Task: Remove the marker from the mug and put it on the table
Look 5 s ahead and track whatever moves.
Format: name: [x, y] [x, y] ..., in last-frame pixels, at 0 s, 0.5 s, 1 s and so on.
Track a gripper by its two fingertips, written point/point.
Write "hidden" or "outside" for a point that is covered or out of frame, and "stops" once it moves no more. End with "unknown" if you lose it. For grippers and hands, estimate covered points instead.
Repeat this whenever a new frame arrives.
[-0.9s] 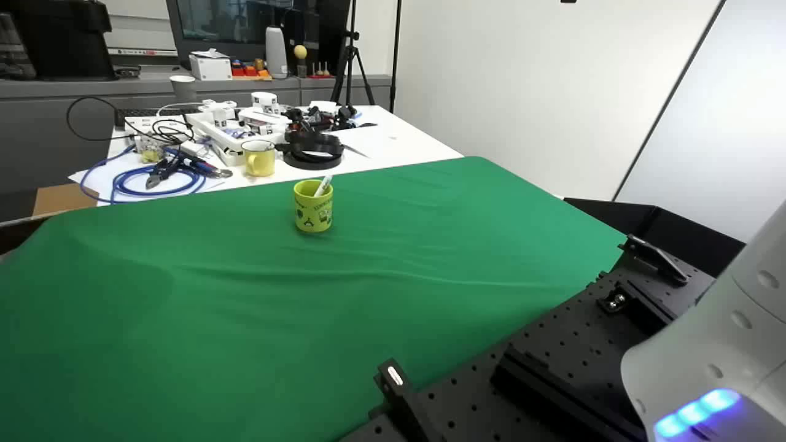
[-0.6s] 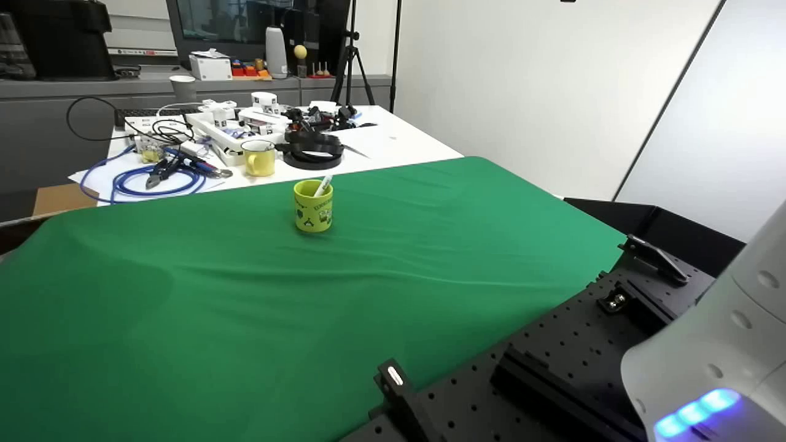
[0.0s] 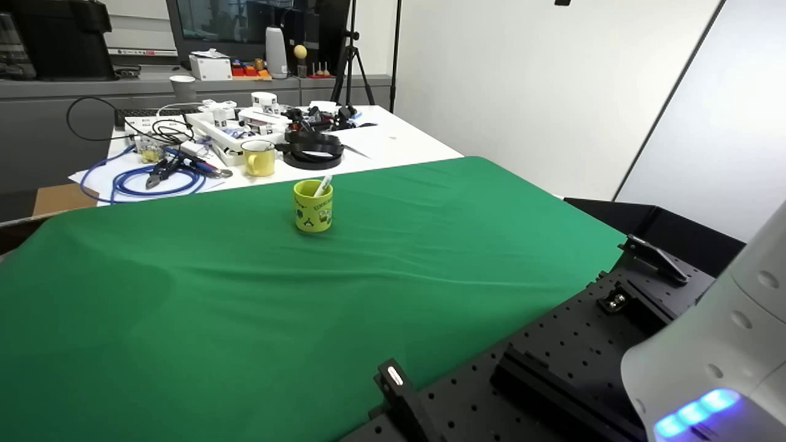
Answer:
gripper: [557, 4]/outside [493, 45]/[447, 39] [421, 73]/[378, 62] [394, 75]/[351, 63] [389, 85]/[347, 73] [361, 127]/[327, 113] [356, 158]/[324, 148] [357, 165]/[325, 156] [350, 172]/[319, 161] [342, 181]/[319, 172] [333, 182]/[325, 178]

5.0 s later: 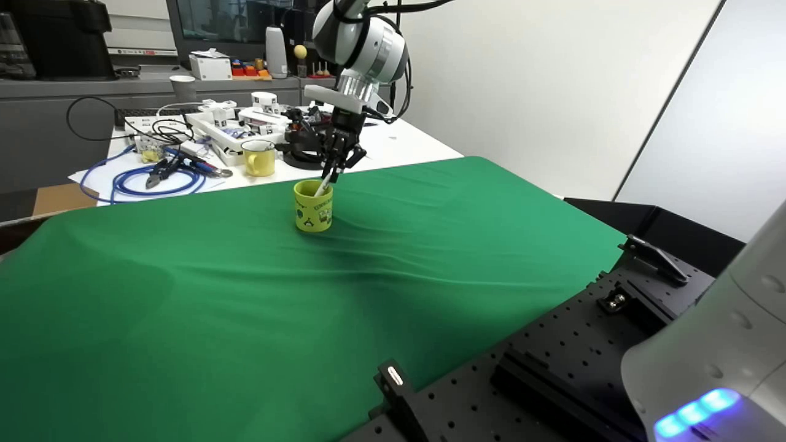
white marker with blue cap: [316, 199] [312, 177] [319, 136] [365, 160] [411, 183] [453, 206] [457, 227] [460, 244] [459, 248] [457, 251] [456, 254]
gripper: [333, 182]/[325, 178] [323, 161]/[317, 158] [331, 117]/[324, 115] [400, 121]/[394, 119] [455, 159]/[448, 158] [463, 191]/[456, 190] [464, 216]/[456, 215] [470, 227]/[463, 226] [477, 234]/[470, 233] [478, 225]/[459, 224] [475, 163]/[437, 163]

